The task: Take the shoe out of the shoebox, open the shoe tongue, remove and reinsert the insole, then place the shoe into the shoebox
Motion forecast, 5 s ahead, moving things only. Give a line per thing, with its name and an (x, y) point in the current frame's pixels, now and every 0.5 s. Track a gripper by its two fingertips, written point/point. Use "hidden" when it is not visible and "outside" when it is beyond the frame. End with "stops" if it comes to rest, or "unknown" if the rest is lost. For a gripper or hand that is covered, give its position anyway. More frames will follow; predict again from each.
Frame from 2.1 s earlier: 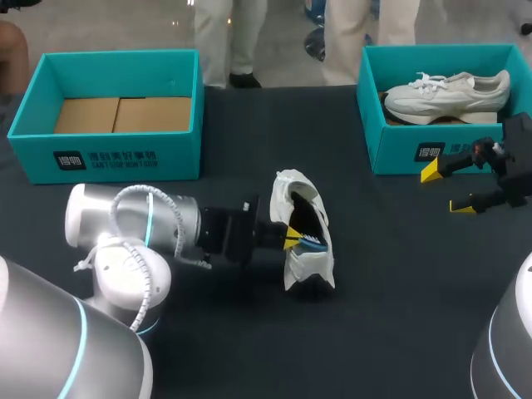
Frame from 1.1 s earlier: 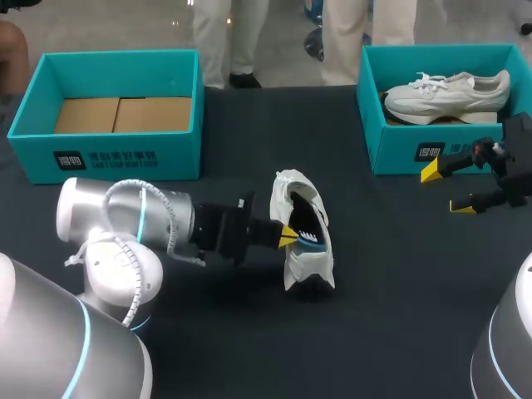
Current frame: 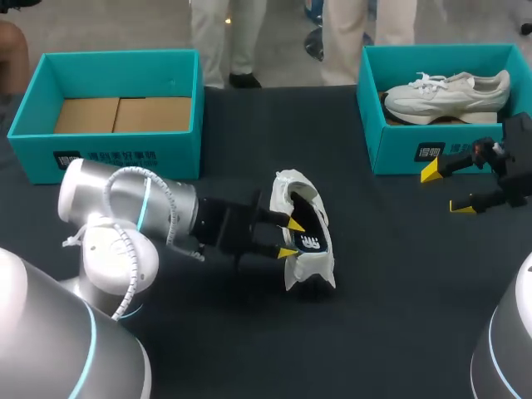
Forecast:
robot's left gripper: (302, 232)/(296, 250) (293, 239)/(293, 240) (283, 234)/(283, 234) (285, 231)/(285, 231) (299, 234)/(298, 234) (300, 239)/(300, 239) (304, 235)/(303, 236) (308, 246)/(307, 246) (313, 244)/(313, 244) (311, 259)/(310, 259) (311, 266)/(311, 266)

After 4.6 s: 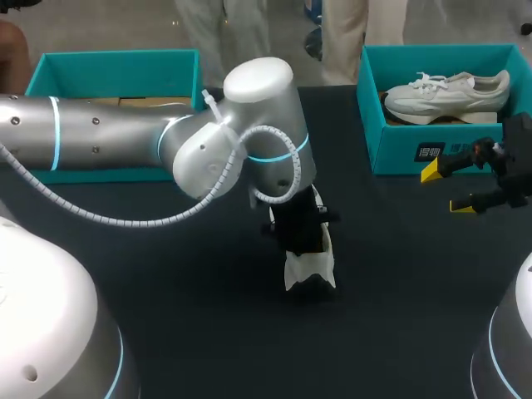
robot's left gripper: (311, 260)/(311, 260) (312, 262)/(312, 262) (310, 253)/(309, 253) (312, 239)/(311, 239) (308, 219)/(308, 219) (313, 218)/(301, 219) (325, 217)/(284, 221) (326, 200)/(284, 205) (315, 173)/(287, 177) (299, 170)/(299, 170) (295, 200)/(294, 200)

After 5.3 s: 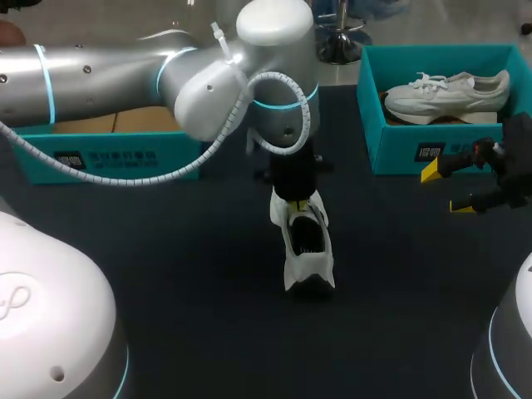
robot's left gripper: (298, 207)/(298, 207) (300, 199)/(300, 199) (302, 217)/(302, 217) (299, 203)/(298, 203) (298, 203)/(297, 204) (283, 218)/(282, 219) (277, 222)/(277, 223) (286, 233)/(286, 233) (293, 230)/(290, 250) (304, 240)/(302, 280) (306, 257)/(306, 298)

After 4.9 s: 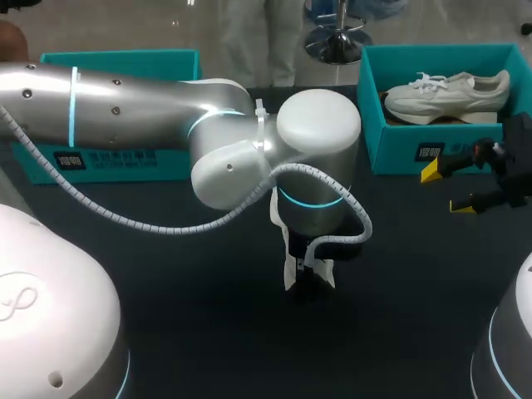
white sneaker with black N logo: (304, 233) (304, 233) (304, 233) (307, 226) (306, 211) (303, 186) (305, 163) (302, 157) (286, 145) (249, 127) (198, 108)
robot's left gripper: (304, 256)/(303, 296) (309, 261)/(312, 300) (311, 275)/(313, 291) (314, 282)/(315, 289) (314, 267)/(315, 274) (307, 242)/(307, 249) (308, 217)/(308, 224) (304, 211)/(304, 219) (293, 203)/(293, 210) (250, 181)/(250, 187) (196, 159)/(196, 165)

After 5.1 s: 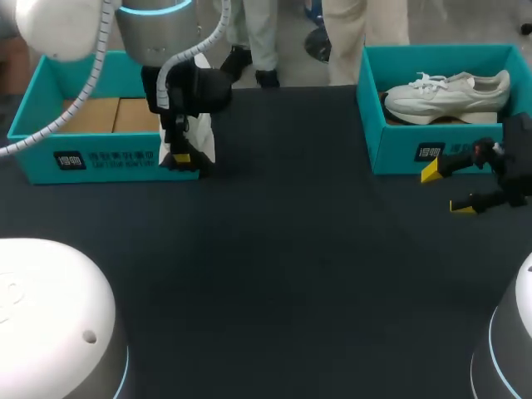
white sneaker with black N logo: (188, 104) (143, 96) (97, 87) (68, 79) (57, 71) (45, 62) (56, 60) (68, 59) (81, 64) (84, 70) (81, 73)
robot's left gripper: (186, 155)/(185, 161) (137, 140)/(137, 146) (96, 127)/(96, 132) (65, 117)/(65, 121) (52, 107)/(53, 111) (51, 97)/(52, 101) (54, 98)/(54, 102) (37, 93)/(33, 97) (28, 91)/(21, 94) (19, 84)/(11, 86) (8, 81)/outside

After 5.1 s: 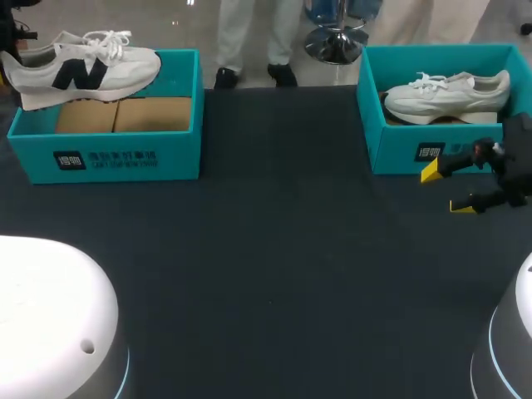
white sneaker with black N logo: (81, 73) (84, 76) (86, 83) (94, 97) (103, 111) (111, 124) (114, 134) (114, 137) stops
robot's left gripper: (9, 81)/(1, 82) (13, 79)/(5, 79) (17, 85)/(9, 84) (24, 95)/(17, 95) (38, 110)/(31, 109) (47, 124)/(41, 123) (53, 136)/(46, 135) (63, 139)/(42, 137) (71, 127)/(32, 125) (60, 108)/(20, 109) (47, 87)/(2, 96)

